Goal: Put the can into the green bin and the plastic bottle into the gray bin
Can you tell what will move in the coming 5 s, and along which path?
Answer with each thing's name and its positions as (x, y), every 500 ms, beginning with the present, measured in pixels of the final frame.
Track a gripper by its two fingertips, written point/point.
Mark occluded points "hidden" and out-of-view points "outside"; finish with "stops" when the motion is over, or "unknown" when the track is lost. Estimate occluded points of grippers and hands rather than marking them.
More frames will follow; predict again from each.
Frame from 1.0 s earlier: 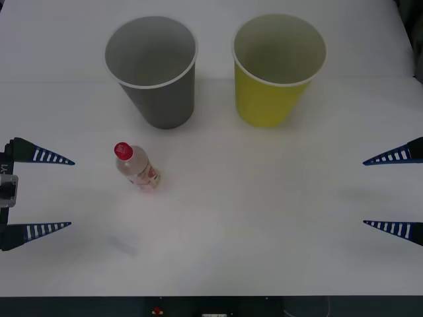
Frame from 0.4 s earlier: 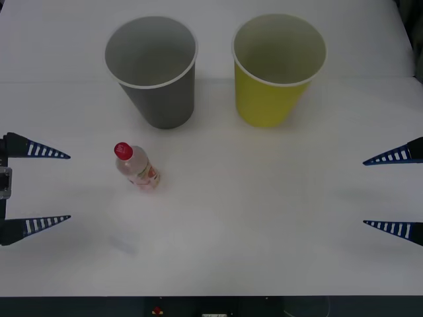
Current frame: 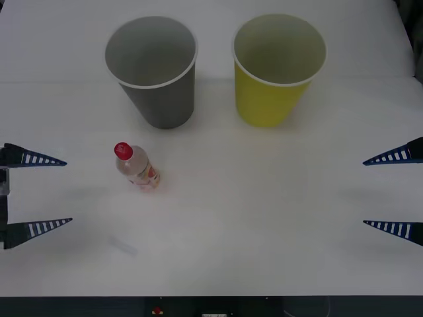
clear plastic bottle with red cap: (137, 168) (137, 168) (137, 168) (137, 168) (137, 168) (137, 167) (136, 167) (134, 165) (131, 170) (121, 161) (121, 141)
robot's left gripper: (71, 217)/(67, 166) (87, 215)/(78, 171) (104, 204)/(87, 167) (128, 191)/(104, 161) (141, 181)/(116, 156) (156, 176)/(131, 151) (157, 170)/(136, 150) (150, 163)/(144, 158) (147, 170)/(142, 164) (139, 165)/(134, 159) (141, 149)/(135, 143)

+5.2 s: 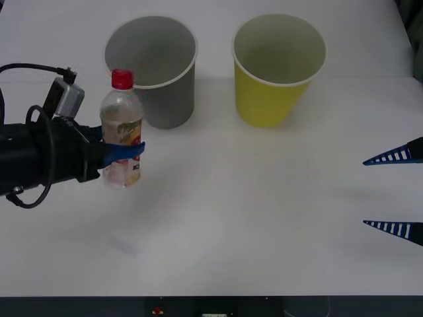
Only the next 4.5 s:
clear plastic bottle with red cap: (122, 133) (110, 75) (119, 27) (130, 10) (137, 7) (163, 71) (165, 75) stops
robot's left gripper: (142, 140)/(135, 134) (130, 86)/(123, 80) (139, 34)/(132, 31) (150, 13)/(142, 11) (155, 17)/(137, 10) (161, 24)/(129, 7) (135, 66)/(110, 42) (115, 143)/(93, 101) (96, 186)/(82, 137) (89, 210)/(81, 158)

